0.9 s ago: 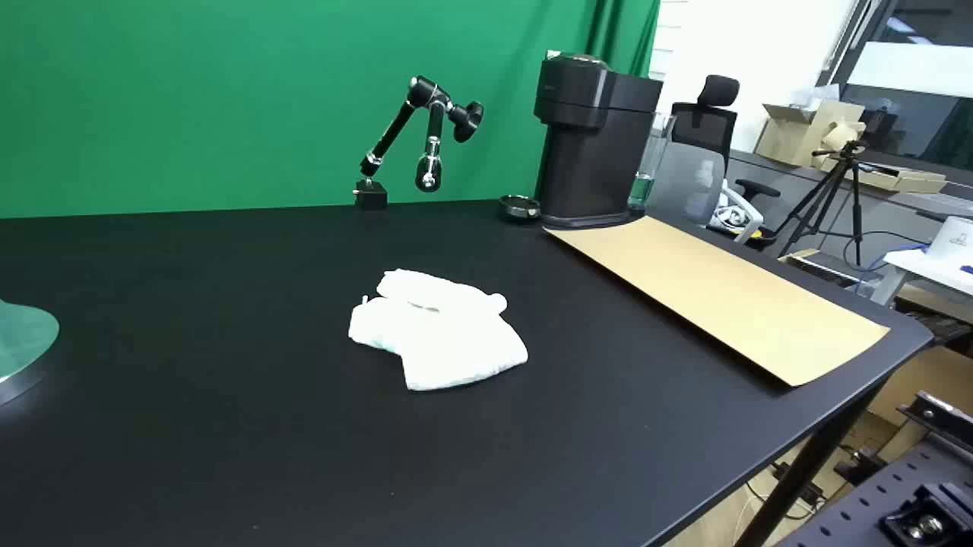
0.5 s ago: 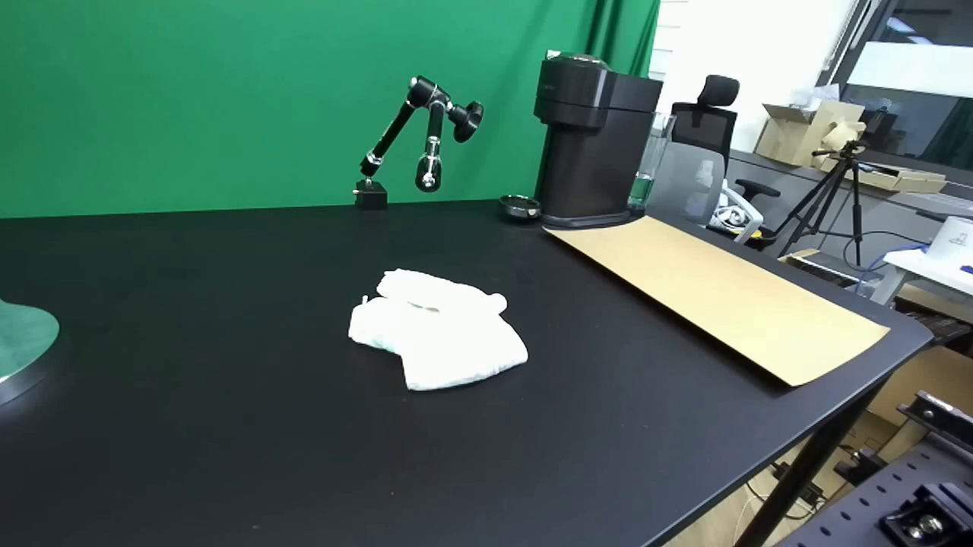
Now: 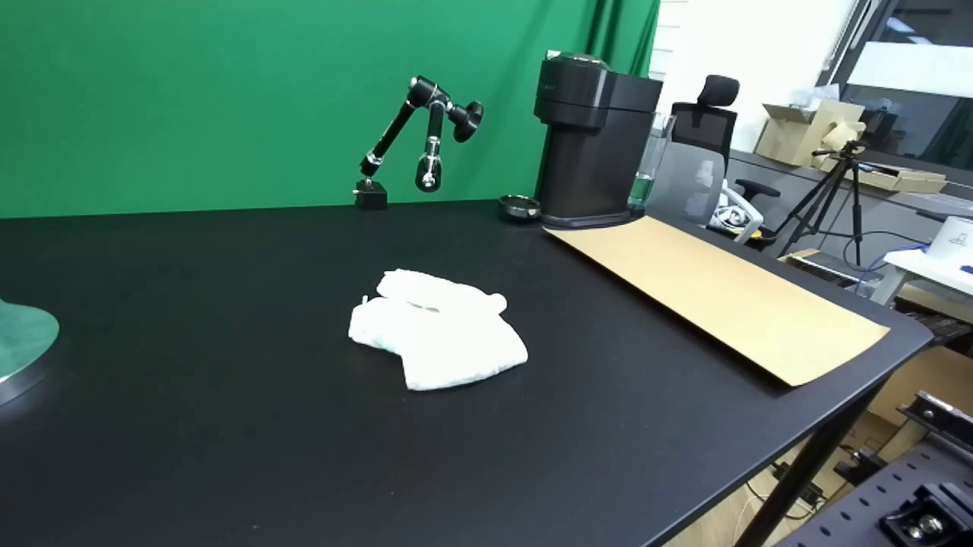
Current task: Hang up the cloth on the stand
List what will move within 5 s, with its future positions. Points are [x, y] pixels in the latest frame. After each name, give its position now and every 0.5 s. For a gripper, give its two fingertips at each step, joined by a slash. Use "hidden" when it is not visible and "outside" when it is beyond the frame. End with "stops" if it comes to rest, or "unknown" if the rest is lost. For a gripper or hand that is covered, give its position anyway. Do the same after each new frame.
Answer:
gripper: outside [769, 30]/[630, 49] [647, 111]/[557, 148] [641, 124]/[553, 162] [609, 166]/[526, 192] [548, 214]/[466, 229] [539, 240]/[461, 257] [522, 261]/[448, 279] [503, 292]/[440, 312] [475, 319]/[447, 328] [460, 327]/[458, 328]

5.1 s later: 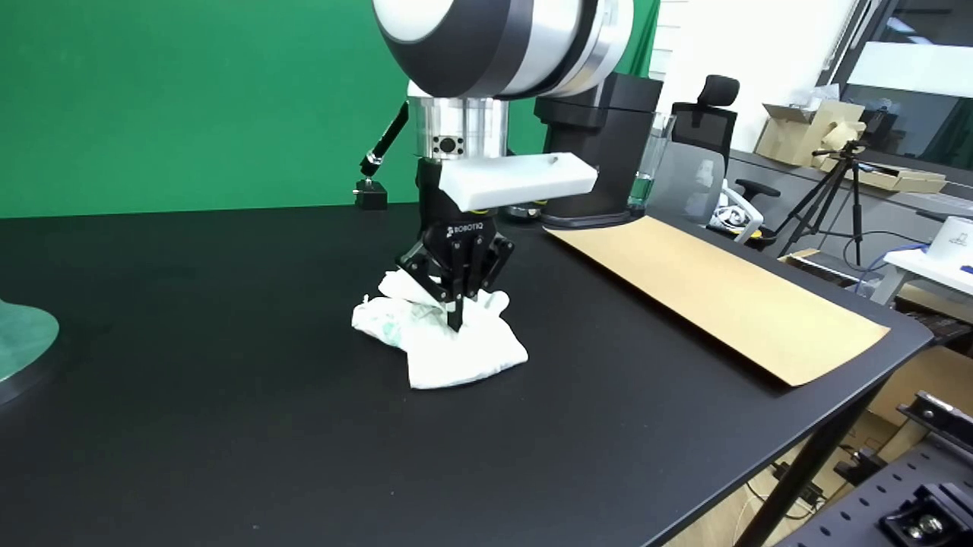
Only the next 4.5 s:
white patterned cloth: [442, 330] [444, 313] [460, 252] [459, 203] [447, 164] [430, 144] [424, 150] [427, 162] [427, 171] [433, 163]
gripper: [460, 326]/[458, 327] [462, 290]/[460, 291] [472, 205]/[470, 206] [468, 125]/[466, 125] [454, 89]/[452, 89] [432, 75]/[430, 75] [426, 91]/[424, 91] [440, 110]/[438, 110] [447, 130]/[445, 129] [464, 122]/[462, 122]

